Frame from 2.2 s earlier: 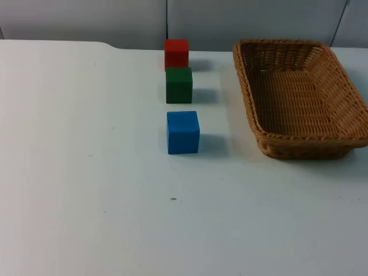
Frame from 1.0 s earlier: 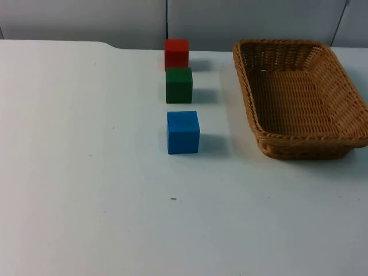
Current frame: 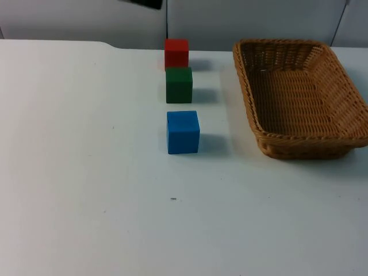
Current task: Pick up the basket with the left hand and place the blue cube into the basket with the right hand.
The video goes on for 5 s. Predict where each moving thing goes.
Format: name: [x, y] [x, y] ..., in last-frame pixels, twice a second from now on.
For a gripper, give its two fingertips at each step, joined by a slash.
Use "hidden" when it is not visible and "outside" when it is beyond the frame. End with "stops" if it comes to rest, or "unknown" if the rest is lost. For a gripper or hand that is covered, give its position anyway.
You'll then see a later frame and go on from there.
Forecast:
brown wicker basket: [301, 99] [301, 99] [301, 99] [301, 99] [301, 99] [301, 99] [301, 99] [301, 101] [307, 102] [331, 104] [338, 69]
left gripper: outside outside outside [240, 109]/[313, 106] [241, 127]/[313, 128] [239, 133]/[310, 134] [238, 135]/[306, 136] [240, 139]/[302, 137] [252, 140]/[291, 135] [270, 130]/[279, 127] [271, 87]/[280, 84]

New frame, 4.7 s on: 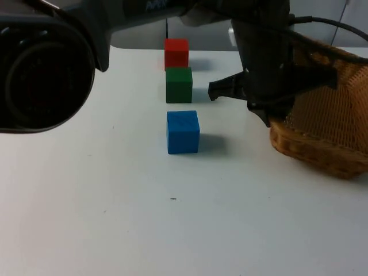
brown wicker basket: [333, 106] [340, 45] [315, 36] [209, 51] [87, 53] [47, 83] [38, 99] [31, 94] [28, 92] stops
left gripper: [269, 126]/[278, 124] [273, 60]/[282, 57] [237, 53]/[247, 49] [125, 72]/[143, 70] [1, 79]/[22, 77] outside outside outside outside outside outside

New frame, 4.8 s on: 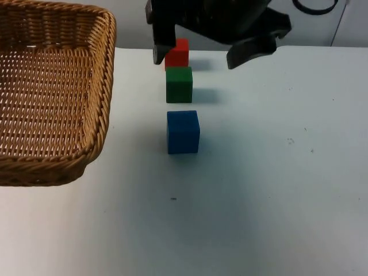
brown wicker basket: [26, 91] [26, 91] [26, 91] [26, 91] [26, 91] [25, 93] [24, 98] [25, 96] [26, 92] stops
blue cube: [183, 132] [183, 132] [183, 132] [183, 132] [184, 87] [185, 60] hidden [33, 38] [36, 80] [41, 101] [40, 104]
right gripper: [157, 64]/[230, 68] [158, 86]/[222, 91] [160, 109]/[214, 114] [161, 131]/[206, 137] [165, 85]/[205, 89] [167, 57]/[205, 60] outside [14, 64]/[57, 59] [17, 84]/[61, 77] [22, 107]/[66, 98] [11, 110]/[80, 92]

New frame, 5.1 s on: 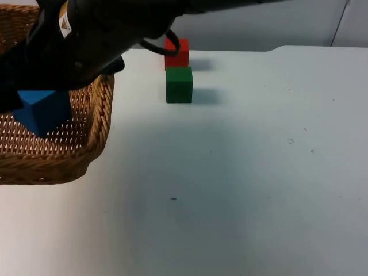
brown wicker basket: [28, 93] [29, 92] [26, 89] [24, 89] [30, 101] [42, 119] [43, 123] [43, 124] stops
blue cube: [40, 104] [39, 102] [34, 99] [32, 98] [40, 109] [50, 127] [49, 131] [47, 133] stops
right gripper: [8, 110]/[83, 90] outside outside [175, 49]/[198, 0] outside outside outside outside outside outside outside

